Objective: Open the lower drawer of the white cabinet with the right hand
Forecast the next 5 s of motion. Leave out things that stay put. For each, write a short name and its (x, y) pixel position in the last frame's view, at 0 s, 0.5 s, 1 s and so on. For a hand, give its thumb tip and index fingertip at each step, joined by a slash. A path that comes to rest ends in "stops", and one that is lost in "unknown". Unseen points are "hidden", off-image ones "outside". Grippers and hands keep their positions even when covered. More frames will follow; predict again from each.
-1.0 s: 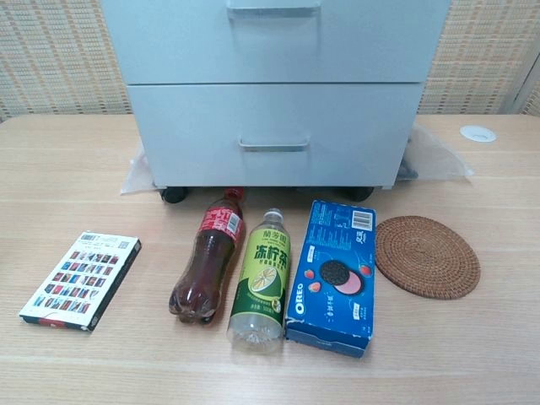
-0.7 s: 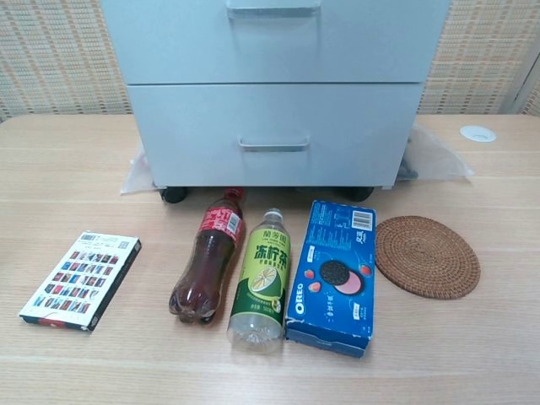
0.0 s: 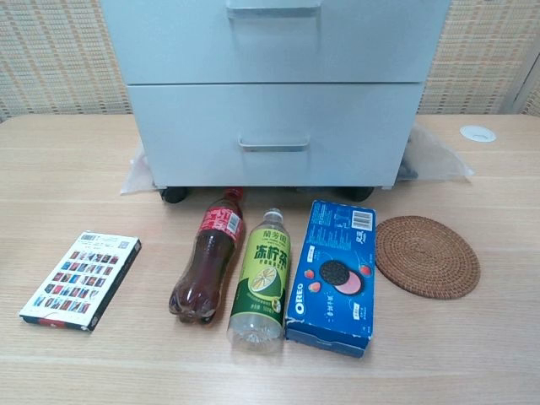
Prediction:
white cabinet drawer with metal handle: (275, 39) (275, 39) (275, 39) (275, 39) (275, 40) (275, 46) (275, 51) (275, 55) (275, 60) (275, 64) (275, 67)
black five-fingered robot hand: outside (432, 0)/(388, 0) (359, 0)/(312, 0) (344, 2)/(297, 4) (341, 9)/(293, 8) (352, 20)/(296, 15) (357, 24)/(293, 22) (360, 32)/(293, 28) (365, 38)/(291, 34) (373, 41)/(289, 39) (390, 48)/(294, 42)

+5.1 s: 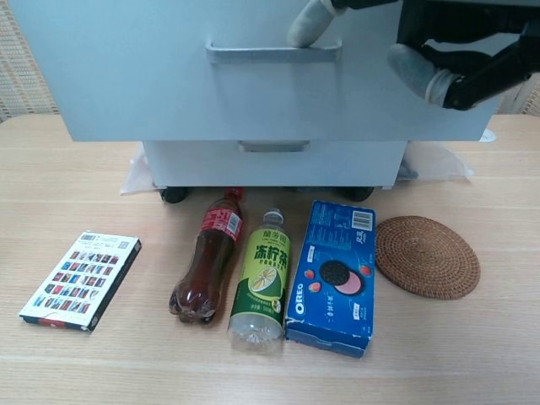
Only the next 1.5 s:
black five-fingered robot hand: (393, 50)/(294, 43) (413, 48)/(304, 39) (454, 13)/(331, 1) outside

